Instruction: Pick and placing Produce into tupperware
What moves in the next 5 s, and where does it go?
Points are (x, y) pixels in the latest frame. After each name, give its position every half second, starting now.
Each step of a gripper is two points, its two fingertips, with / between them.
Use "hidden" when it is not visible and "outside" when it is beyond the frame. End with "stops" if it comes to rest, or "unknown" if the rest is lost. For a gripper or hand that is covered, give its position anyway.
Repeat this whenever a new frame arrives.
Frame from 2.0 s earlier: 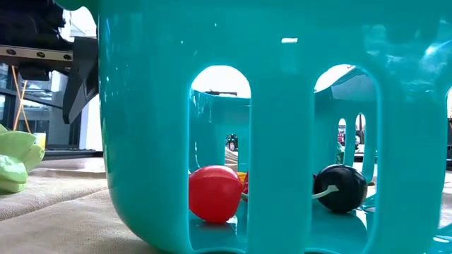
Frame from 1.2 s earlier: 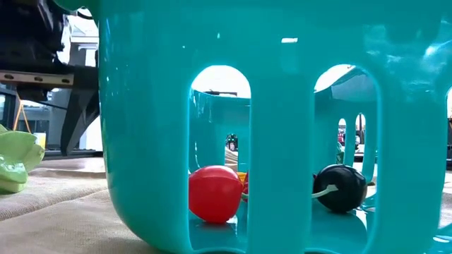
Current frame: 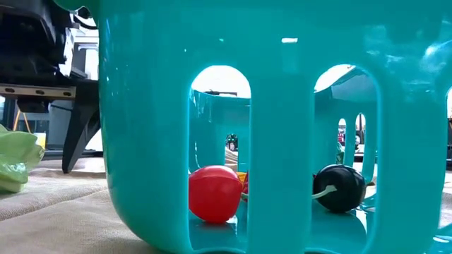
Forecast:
green starfruit: (7, 158) (6, 158) (6, 158) (6, 158) (6, 158) (6, 157) (18, 127) (36, 69) (48, 28) (65, 7) hidden
black robot gripper: (66, 174)/(0, 168) (48, 175)/(0, 171) (45, 175)/(0, 171) (44, 175)/(0, 171) (44, 175)/(0, 171) (45, 174)/(0, 170) (62, 151)/(0, 145) (84, 99)/(0, 91) (96, 56)/(2, 46) outside outside

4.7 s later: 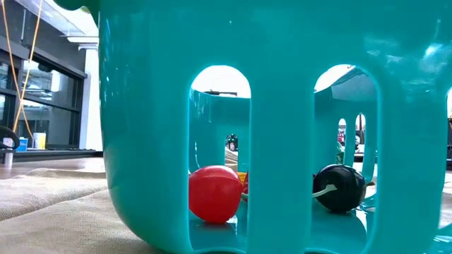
green starfruit: (74, 0) hidden hidden hidden hidden hidden (277, 60) (269, 108) (271, 149) (271, 157) (269, 157)
black cherry: (340, 188) (340, 188) (340, 188) (340, 188) (340, 188) (340, 188) (340, 188) (348, 189) (368, 192) (350, 189) (339, 189)
black robot gripper: outside outside outside outside outside outside (311, 64)/(260, 67) (305, 102)/(256, 105) (310, 118)/(262, 121) (311, 119)/(266, 122) outside

